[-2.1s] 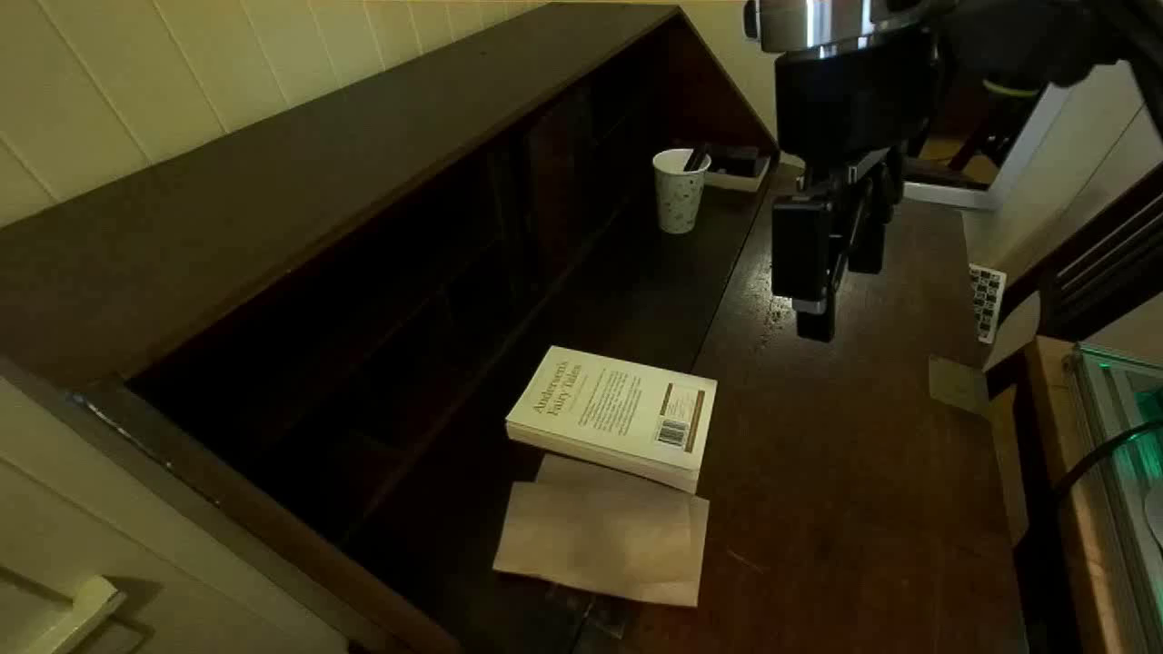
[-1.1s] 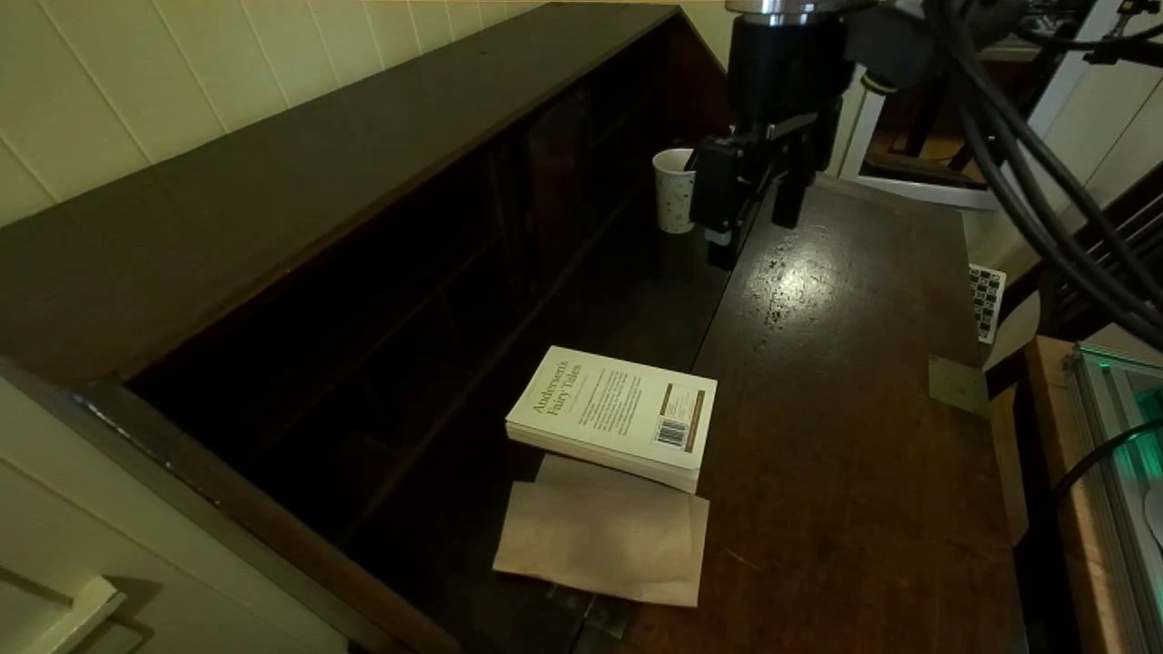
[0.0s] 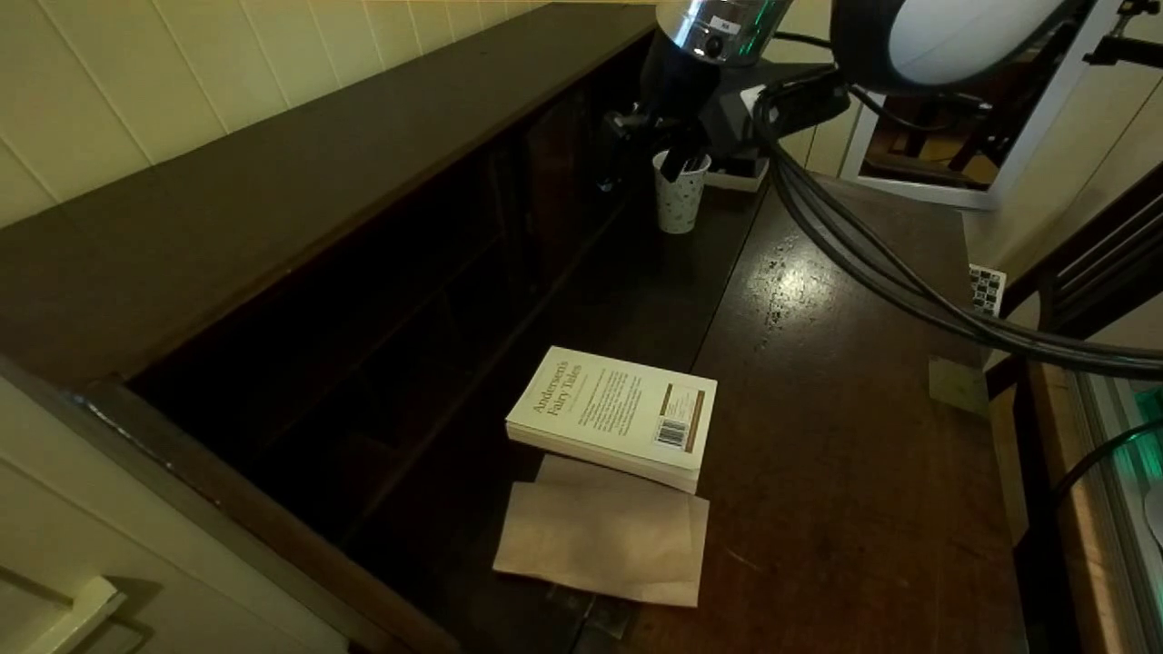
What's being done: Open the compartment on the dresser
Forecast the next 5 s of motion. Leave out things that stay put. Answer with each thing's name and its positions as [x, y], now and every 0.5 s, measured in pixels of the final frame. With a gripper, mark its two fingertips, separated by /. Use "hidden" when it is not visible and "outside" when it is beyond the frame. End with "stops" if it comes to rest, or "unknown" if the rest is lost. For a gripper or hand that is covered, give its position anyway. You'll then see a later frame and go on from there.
gripper: [663, 174]/[604, 195] [654, 166]/[593, 186] [648, 164]/[587, 182] [628, 141]/[566, 158] [610, 146]/[548, 164] [603, 158]/[543, 181] [596, 164]/[535, 189] [593, 168]/[531, 192] stops

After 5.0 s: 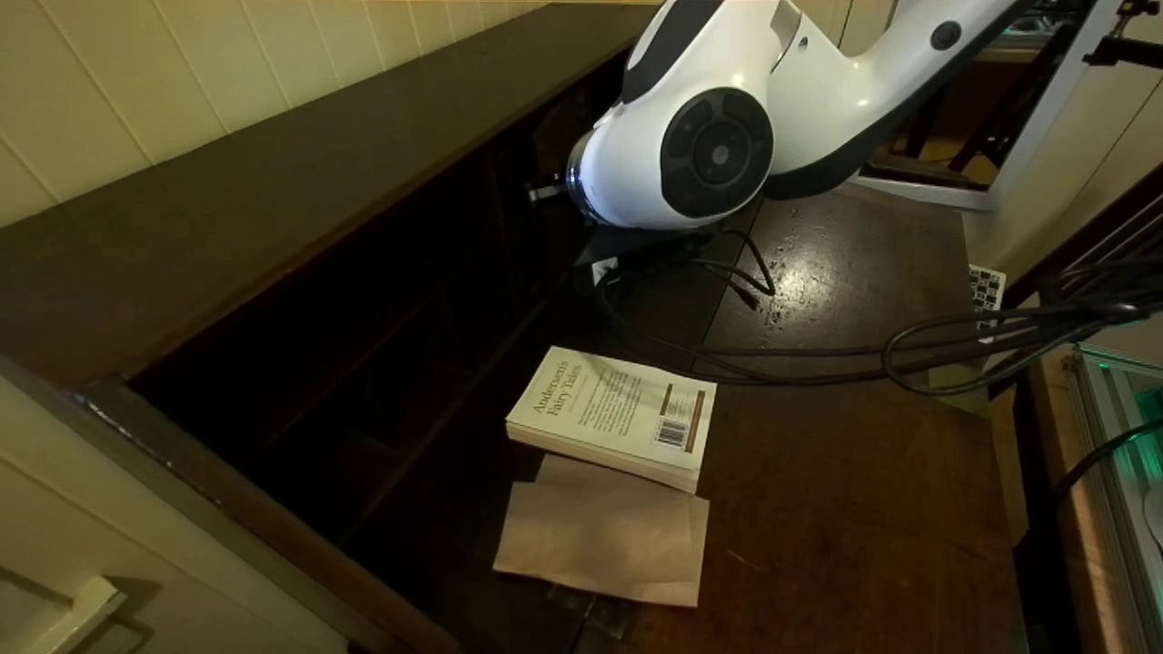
small dark wooden compartment door: [558, 189] [562, 191] [570, 191] [583, 191] [596, 190] [608, 187] [615, 184] [621, 181] stops
gripper: [594, 175]/[530, 189] [600, 169]/[536, 183] [610, 171]/[547, 185] [634, 164]/[571, 179] [656, 170]/[593, 189] [670, 161]/[609, 183] [680, 153]/[621, 180] [690, 146]/[635, 179] [699, 138]/[645, 175] [704, 131]/[650, 169] [701, 121]/[645, 159]

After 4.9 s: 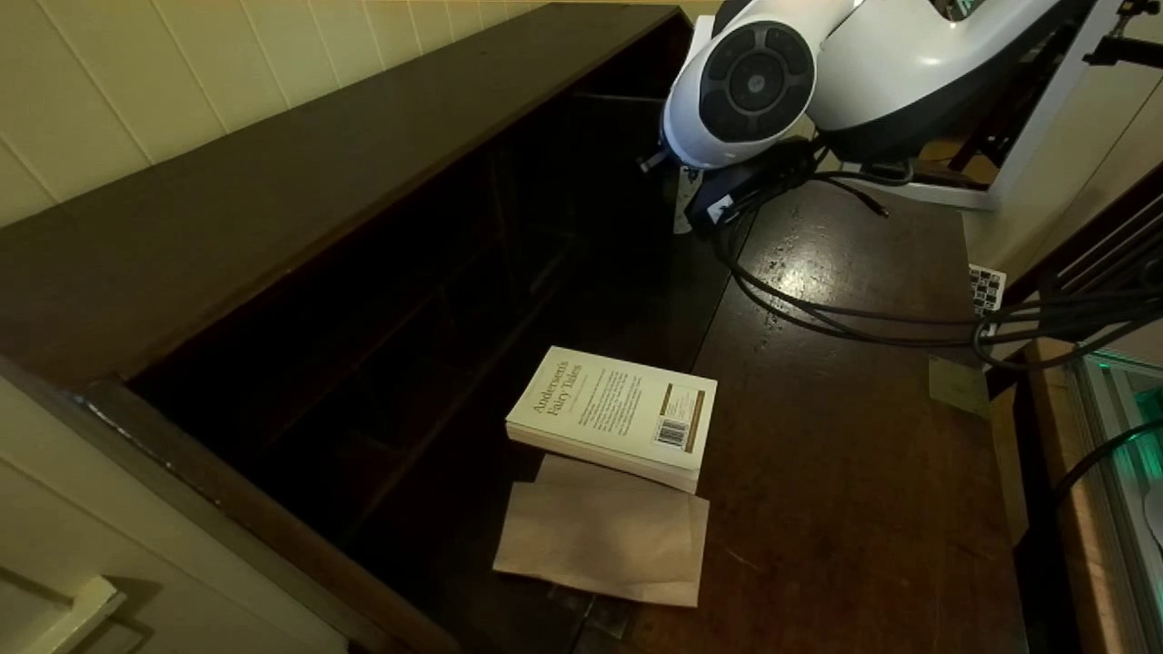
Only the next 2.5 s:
gripper: [703, 122]/[647, 160] [692, 126]/[636, 162] [709, 107]/[650, 146] [719, 95]/[658, 133] [739, 82]/[679, 121] [739, 77]/[682, 112]

